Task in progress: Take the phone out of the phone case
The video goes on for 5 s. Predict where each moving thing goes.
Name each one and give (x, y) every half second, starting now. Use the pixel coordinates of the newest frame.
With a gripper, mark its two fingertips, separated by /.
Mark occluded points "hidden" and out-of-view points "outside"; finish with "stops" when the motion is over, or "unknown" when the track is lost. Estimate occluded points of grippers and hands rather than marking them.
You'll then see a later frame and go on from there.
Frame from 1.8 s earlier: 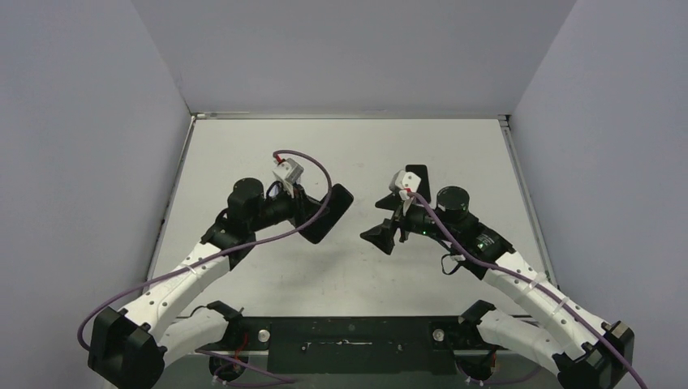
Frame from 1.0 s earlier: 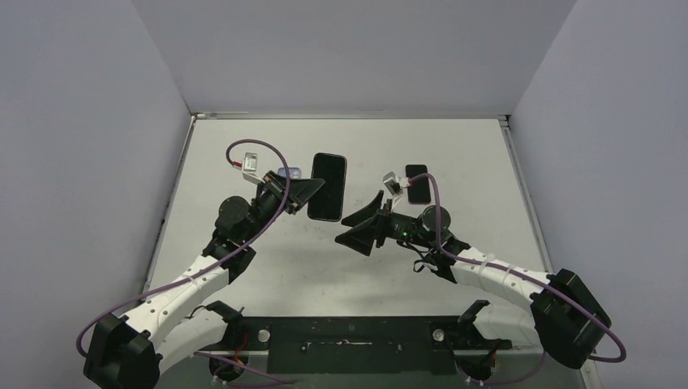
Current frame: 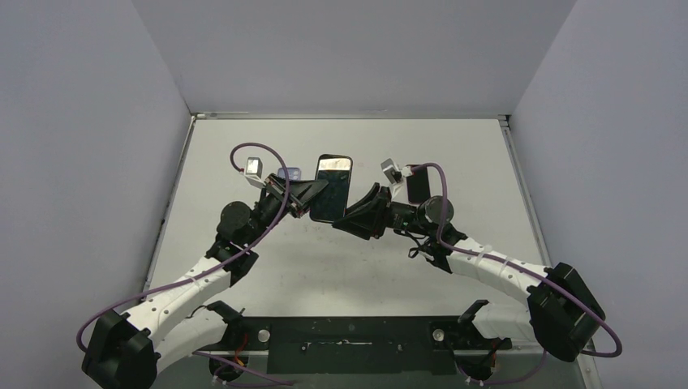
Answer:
black phone: (331, 189) (329, 186) (331, 188) (332, 189) (333, 190) (336, 193) (339, 196) (345, 197) (342, 204) (330, 190) (323, 182)
black phone case: (331, 189) (329, 186) (331, 188) (332, 189) (333, 190) (336, 193) (339, 196) (345, 197) (342, 204) (330, 190) (323, 182)
robot's left gripper: (327, 182)/(327, 180) (327, 180)/(326, 178) (329, 180)/(328, 178) (328, 183)/(328, 181) (327, 182)/(327, 180) (331, 186)/(332, 184) (334, 189)/(335, 188) (339, 186)/(342, 189) (345, 195)/(346, 196) (328, 181)/(329, 180) (316, 171)/(316, 169)
robot's right gripper: (333, 222)/(333, 217) (331, 223)/(331, 216) (331, 225)/(331, 219) (343, 223)/(355, 207) (343, 217)/(355, 211) (343, 199)/(352, 198) (352, 190)/(352, 189) (355, 190)/(355, 188) (353, 196)/(354, 193) (363, 205)/(373, 190) (346, 217)/(353, 209)

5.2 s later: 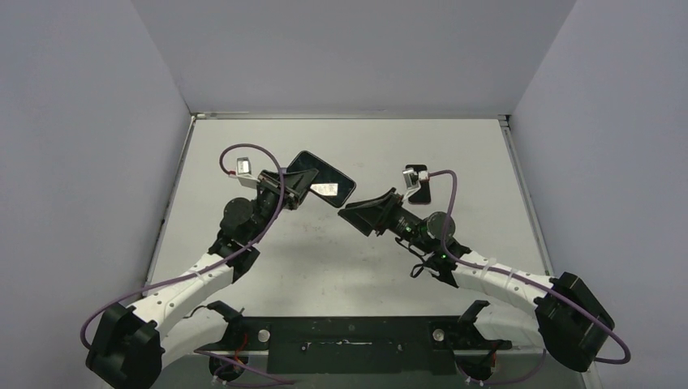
robot's left gripper: (316, 171)/(316, 169) (319, 173)/(319, 171) (319, 174)/(318, 172) (323, 173)/(322, 171) (322, 174)/(323, 172) (321, 179)/(322, 177) (321, 179)/(322, 177) (321, 178)/(322, 177) (324, 177)/(325, 175) (329, 173)/(329, 171) (333, 173)/(334, 172)
robot's right gripper: (339, 210)/(346, 204) (334, 204)/(337, 200) (330, 209)/(331, 205) (336, 208)/(338, 204) (345, 216)/(359, 205) (353, 209)/(366, 207) (351, 197)/(357, 200) stops

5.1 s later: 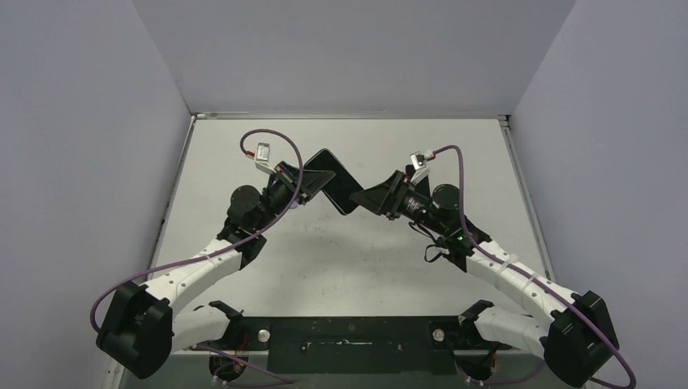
robot's right gripper: (350, 196)/(360, 199) (354, 201)/(366, 202) (355, 205)/(366, 203) (352, 199)/(361, 198) (351, 192)/(359, 192) (351, 187)/(358, 189) (351, 184)/(356, 185) (349, 197)/(356, 195) (347, 198)/(354, 196) (335, 193)/(338, 190) (336, 192)/(337, 190)

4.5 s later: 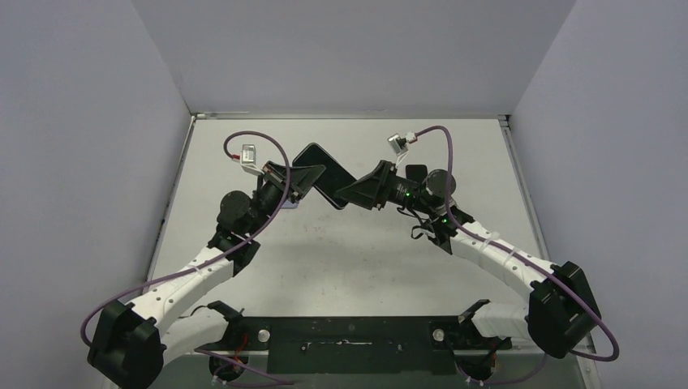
black phone: (326, 176) (331, 177) (335, 177) (340, 169) (343, 165) (342, 164) (343, 166) (347, 188) (364, 204) (379, 210) (379, 210)
black phone case: (326, 176) (331, 177) (335, 177) (340, 168) (343, 165) (342, 164) (342, 166) (331, 164) (325, 166) (323, 179) (319, 185)
robot's left gripper: (325, 168)/(325, 167) (330, 170)/(330, 169) (331, 182)/(333, 181) (329, 191)/(333, 190) (335, 197)/(341, 197) (338, 196)/(344, 198) (342, 193)/(347, 195) (341, 188)/(342, 188) (321, 177)/(323, 176) (314, 193)/(316, 193) (303, 199)/(311, 198)
robot's right gripper: (335, 193)/(337, 190) (336, 192)/(337, 191) (342, 190)/(342, 190) (346, 181)/(346, 181) (346, 179)/(347, 180) (347, 178)/(347, 178) (346, 179)/(346, 179) (351, 196)/(352, 196) (366, 219)/(368, 219) (379, 221)/(381, 221) (382, 223)/(385, 224)

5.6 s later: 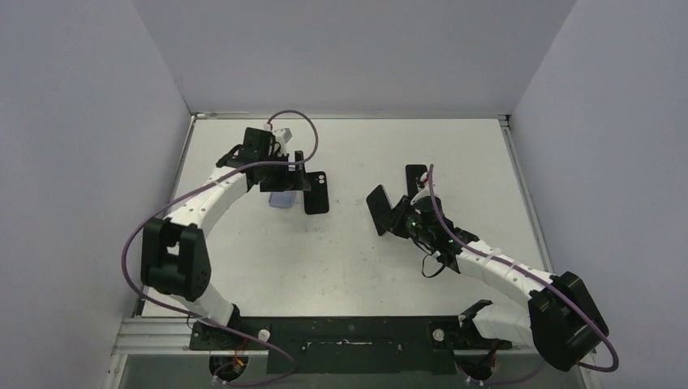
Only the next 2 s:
black phone: (381, 210) (390, 193) stops
robot's left gripper: (284, 190)/(309, 188) (256, 216)/(286, 215) (258, 225)/(287, 223) (255, 222)/(284, 219) (219, 216)/(254, 211)
robot's right gripper: (381, 218)/(383, 219) (388, 194)/(391, 196) (379, 188)/(388, 197) (384, 197)/(405, 212) (437, 195)/(471, 201)

